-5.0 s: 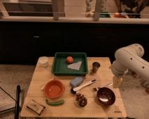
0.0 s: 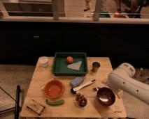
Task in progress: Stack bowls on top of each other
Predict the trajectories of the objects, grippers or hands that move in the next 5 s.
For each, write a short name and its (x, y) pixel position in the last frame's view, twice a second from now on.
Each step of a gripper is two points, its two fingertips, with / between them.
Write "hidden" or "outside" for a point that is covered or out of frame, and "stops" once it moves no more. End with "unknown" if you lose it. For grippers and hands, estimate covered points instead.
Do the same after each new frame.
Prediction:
dark maroon bowl: (106, 97) (106, 97) (106, 97) (106, 97) (106, 97) (106, 97) (106, 97) (106, 97) (106, 97) (106, 95) (105, 94)
robot's right gripper: (118, 96)/(103, 83) (119, 95)/(103, 83) (119, 95)/(103, 84) (120, 94)/(102, 85) (120, 94)/(102, 85) (120, 93)/(102, 86) (122, 97)/(104, 90) (122, 100)/(105, 93) (121, 101)/(105, 95) (115, 99)/(108, 96) (113, 97)/(112, 97)

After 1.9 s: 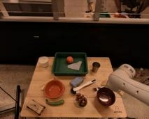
dark maroon bowl: (106, 97) (106, 97) (106, 97) (106, 97) (106, 97) (106, 96) (105, 94) (102, 91) (99, 89) (96, 86) (93, 83)
robot's right gripper: (120, 94)/(102, 85) (120, 94)/(102, 86) (121, 97)/(104, 89) (123, 100)/(105, 93) (121, 101)/(105, 95) (117, 100)/(107, 96) (113, 98)/(112, 97) (114, 95)/(113, 95) (115, 92)/(114, 91) (109, 88)/(108, 87) (105, 84)/(104, 84)

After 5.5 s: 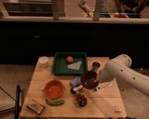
dark maroon bowl: (90, 80) (86, 80) (81, 81) (77, 81) (72, 81) (68, 81) (64, 84) (59, 87) (58, 91) (57, 95) (56, 92)
robot's right gripper: (100, 82)/(98, 81) (96, 80)/(95, 80) (90, 78)/(89, 78) (85, 78)/(84, 78) (82, 78)/(81, 78) (77, 79)/(76, 79) (73, 81)/(72, 81) (68, 83)/(68, 84) (67, 86)/(66, 87) (66, 89)/(65, 90) (65, 87)/(64, 88)

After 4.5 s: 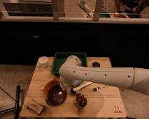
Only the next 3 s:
dark maroon bowl: (57, 95) (56, 92) (54, 88) (53, 86) (53, 86) (53, 87) (54, 88)
robot's right gripper: (66, 89)/(65, 90) (65, 87)/(64, 88) (63, 84)/(62, 84) (61, 82)/(61, 83) (62, 82)/(60, 83) (66, 80)/(56, 84) (66, 80)/(53, 85)

